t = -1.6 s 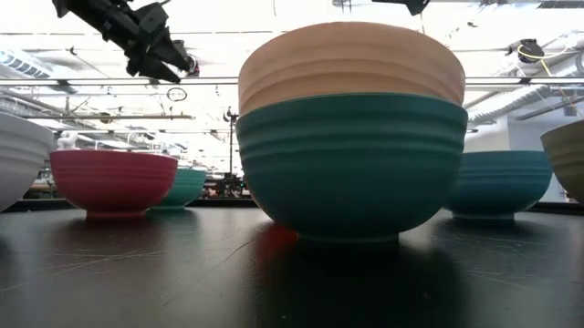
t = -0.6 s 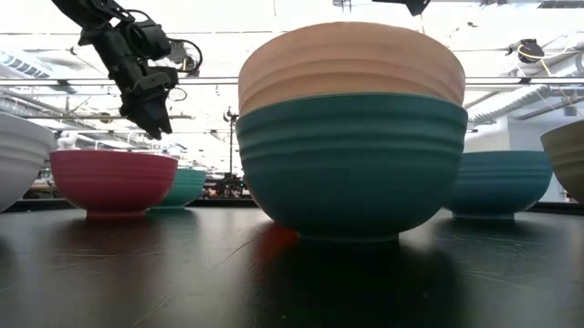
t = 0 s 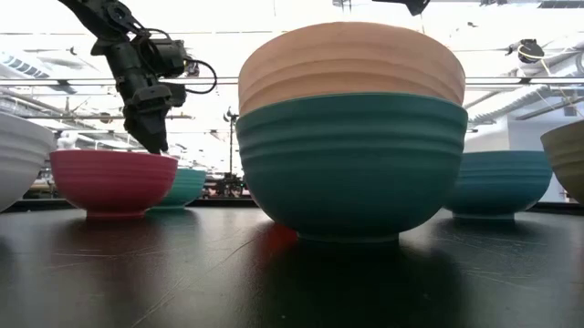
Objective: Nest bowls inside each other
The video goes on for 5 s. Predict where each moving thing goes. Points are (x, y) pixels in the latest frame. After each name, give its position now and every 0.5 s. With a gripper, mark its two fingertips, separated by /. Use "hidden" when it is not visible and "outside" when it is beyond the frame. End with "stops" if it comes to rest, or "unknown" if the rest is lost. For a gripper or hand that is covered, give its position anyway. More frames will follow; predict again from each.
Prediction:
mint green bowl: (170, 188) (170, 188) (170, 188) (170, 188) (154, 182) (171, 160) (206, 108) (230, 77) (267, 38) (294, 14) (303, 24)
left gripper: (158, 157)/(167, 151) (155, 165)/(162, 160) (151, 173)/(158, 169) (148, 180)/(153, 178) (153, 174)/(157, 173) (173, 150)/(175, 149) (204, 92)/(206, 89) (214, 59)/(218, 57) outside outside outside

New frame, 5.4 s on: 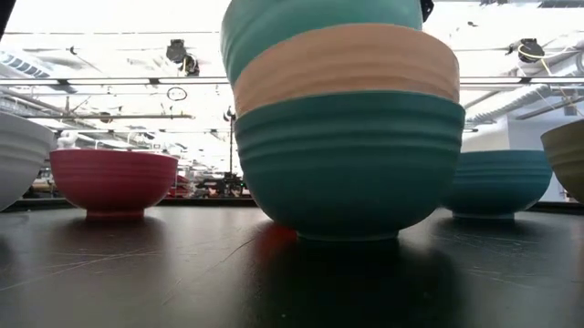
mint green bowl: (321, 51) (334, 71) (339, 85) (339, 93) stops
peach bowl: (347, 106) (347, 118) (344, 125) (341, 128) stops
right gripper: (372, 7)/(376, 10) (373, 8)/(377, 11) (373, 9)/(377, 12) (374, 11)/(377, 14) (381, 23)/(383, 28) (397, 52)/(397, 58) (413, 77)/(409, 84) (427, 97)/(420, 103) (441, 116)/(430, 122) (451, 128)/(440, 135) (460, 138)/(448, 147)

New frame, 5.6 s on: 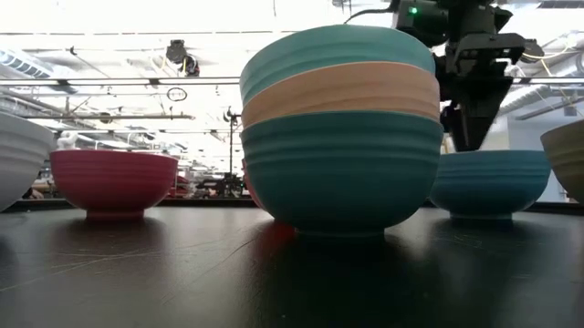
blue bowl: (486, 184) (486, 184) (480, 184) (436, 165) (407, 122) (400, 61) (390, 15) (375, 10) (356, 28) (345, 45) (347, 52)
right gripper: (471, 149)/(459, 161) (472, 148)/(462, 162) (474, 183)/(466, 180) (444, 164)/(438, 161) (423, 110)/(419, 109) (418, 40)/(412, 41) outside outside outside (389, 19)/(383, 19) (395, 33)/(388, 32)

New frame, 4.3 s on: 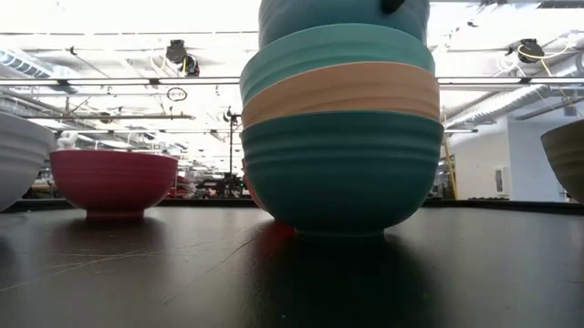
mint green bowl: (339, 93) (339, 92) (345, 90) (352, 89) stops
blue bowl: (344, 42) (346, 49) (346, 58) stops
dark teal bowl: (342, 173) (342, 173) (346, 169) (355, 172) stops
peach bowl: (341, 128) (341, 128) (346, 126) (354, 125) stops
right gripper: (387, 13)/(381, 14) (392, 27)/(386, 27) (400, 42)/(393, 40) (406, 33)/(398, 32) (396, 26)/(388, 25) outside outside outside outside outside outside

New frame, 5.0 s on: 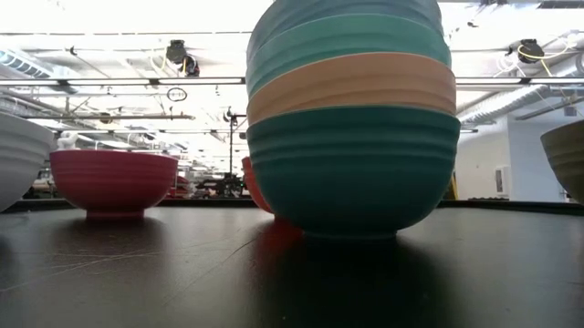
left gripper: outside outside outside outside outside outside (126, 91)/(129, 89) (102, 114)/(106, 117) (79, 125)/(90, 136) (99, 129)/(109, 141) (104, 140)/(117, 154)
right gripper: outside outside (401, 17)/(399, 24) (396, 26)/(394, 32) (392, 26)/(390, 33) stops

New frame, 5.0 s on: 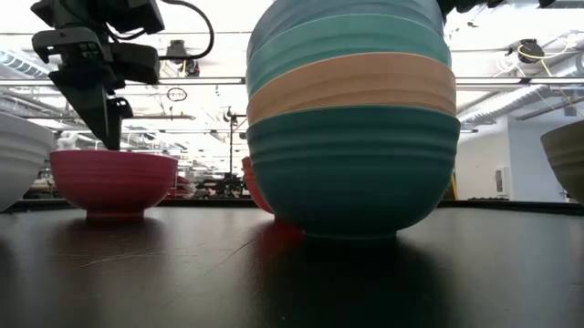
pink bowl: (114, 182) (114, 182) (114, 182) (115, 183) (146, 173) (173, 138) (211, 68) (256, 26) (277, 16) (304, 5) (327, 0)
left gripper: (104, 140)/(117, 154) (100, 146)/(113, 161) (82, 169)/(104, 175) (96, 172)/(103, 172) (128, 157)/(132, 155) (163, 119)/(168, 117) (200, 46)/(205, 45) outside outside outside outside
right gripper: (389, 28)/(387, 35) (390, 32)/(388, 38) (391, 34)/(389, 40) (391, 36)/(390, 42) (391, 36)/(390, 42) (393, 47)/(391, 54) stops

